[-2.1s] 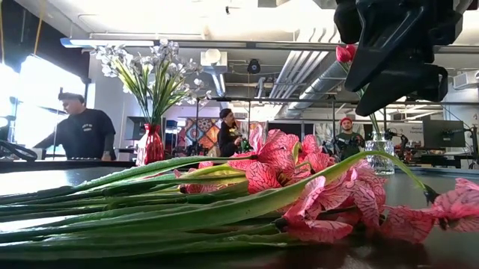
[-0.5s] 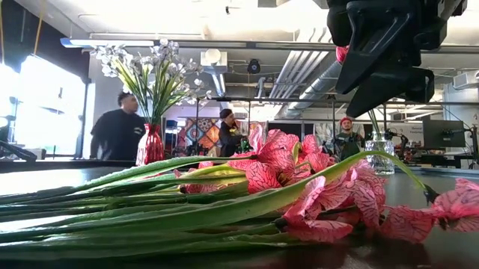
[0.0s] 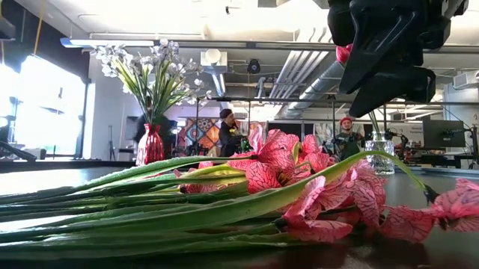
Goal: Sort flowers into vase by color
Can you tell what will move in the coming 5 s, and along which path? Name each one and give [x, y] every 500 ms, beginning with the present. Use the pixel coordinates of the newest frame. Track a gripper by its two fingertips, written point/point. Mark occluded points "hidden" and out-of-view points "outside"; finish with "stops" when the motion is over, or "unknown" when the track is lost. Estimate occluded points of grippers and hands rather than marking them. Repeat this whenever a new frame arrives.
pink flower bunch with long green leaves: [243, 196] [243, 196] [243, 196] [243, 196] [254, 180] [271, 153] [288, 127] [262, 2] [90, 9] hidden hidden
left gripper: outside outside outside [40, 157]/[57, 149] [55, 150]/[70, 143] [78, 139]/[91, 134] [102, 127]/[112, 124] outside outside outside outside
right gripper: [342, 92]/[352, 116] [351, 92]/[360, 117] [360, 98]/[369, 122] [368, 104]/[378, 127] [365, 92]/[379, 110] [354, 66]/[376, 78] [344, 41]/[372, 47] outside outside outside outside

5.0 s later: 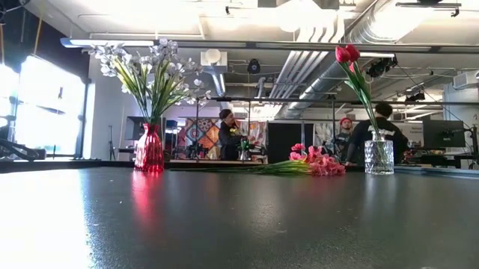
left gripper: outside outside outside outside outside outside outside [219, 26]/[228, 11] [236, 71]/[244, 61] [253, 116]/[260, 110] [263, 153]/[269, 151]
right gripper: outside outside outside [337, 0]/[347, 5] [342, 21]/[352, 44] [371, 75]/[384, 90] [350, 54]/[358, 78] [396, 78]/[397, 98] [413, 93]/[416, 107] [431, 108]/[435, 117] [442, 119]/[448, 124]

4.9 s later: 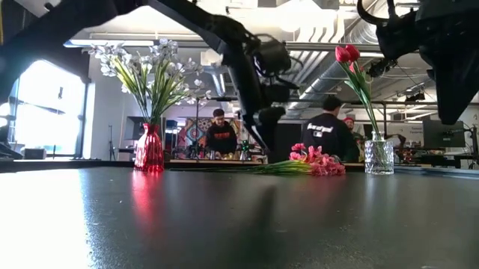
pink flower bunch: [288, 164] [288, 164] [288, 164] [288, 164] [288, 164] [285, 165] [282, 165] [281, 164] [281, 163] [281, 162] [301, 113]
left gripper: [266, 152]/[272, 150] [250, 158]/[255, 156] [233, 164]/[237, 162] [218, 169]/[221, 168] [211, 173]/[215, 172] [210, 174]/[213, 174] [208, 174]/[212, 174] [207, 174]/[211, 173] [207, 173]/[211, 172] [207, 169]/[210, 169] [233, 127]/[236, 126]
right gripper: [445, 120]/[450, 124] [434, 119]/[443, 124] [423, 118]/[436, 123] [404, 112]/[419, 121] [388, 108]/[405, 119] [383, 109]/[400, 119] [381, 109]/[396, 119] [373, 99]/[386, 109] [352, 37]/[361, 45] [350, 6]/[357, 13] [356, 11]/[363, 19]

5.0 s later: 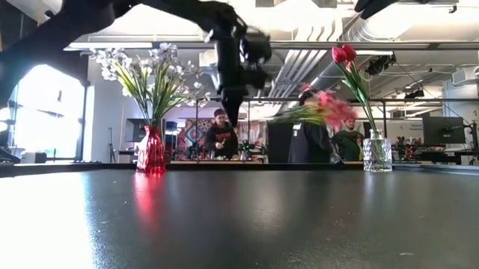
pink flower bunch: [301, 113] [320, 55] [288, 31] [256, 6] hidden hidden hidden hidden [309, 6] [312, 6] [289, 6]
red tulips: [358, 93] [372, 88] stops
left gripper: [233, 127]/[236, 126] [260, 77]/[263, 75] outside outside outside outside outside outside outside outside outside

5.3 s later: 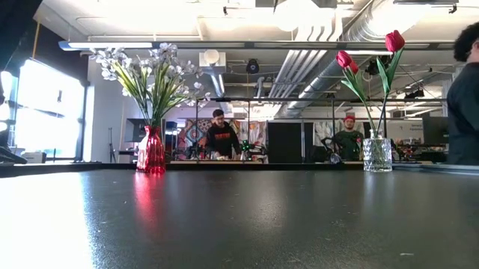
pink flower bunch: [275, 5] [242, 7] [209, 9] [170, 10] [130, 11] [90, 17] [51, 18] [21, 13] hidden hidden hidden
right gripper: outside [346, 0]/[352, 4] [334, 0]/[341, 3] outside outside [303, 2]/[308, 14] [303, 10]/[308, 22] [304, 23]/[310, 35] [309, 32]/[317, 44] [307, 29]/[315, 42] [307, 26]/[315, 39]

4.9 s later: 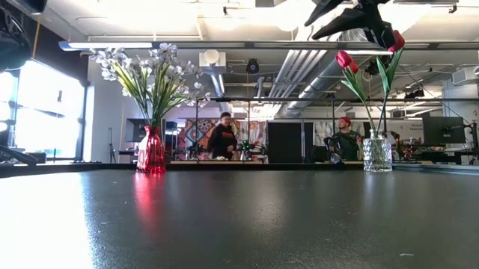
pink flower bunch with long green leaves: hidden hidden hidden hidden hidden hidden hidden [367, 176] [373, 184] stops
pink flower bunch: hidden hidden hidden hidden hidden hidden hidden [41, 19] [26, 34] [31, 44] [48, 41]
right gripper: [305, 25]/[312, 38] [315, 29]/[325, 44] [345, 52]/[368, 63] outside outside outside outside outside [290, 3]/[304, 14] outside outside

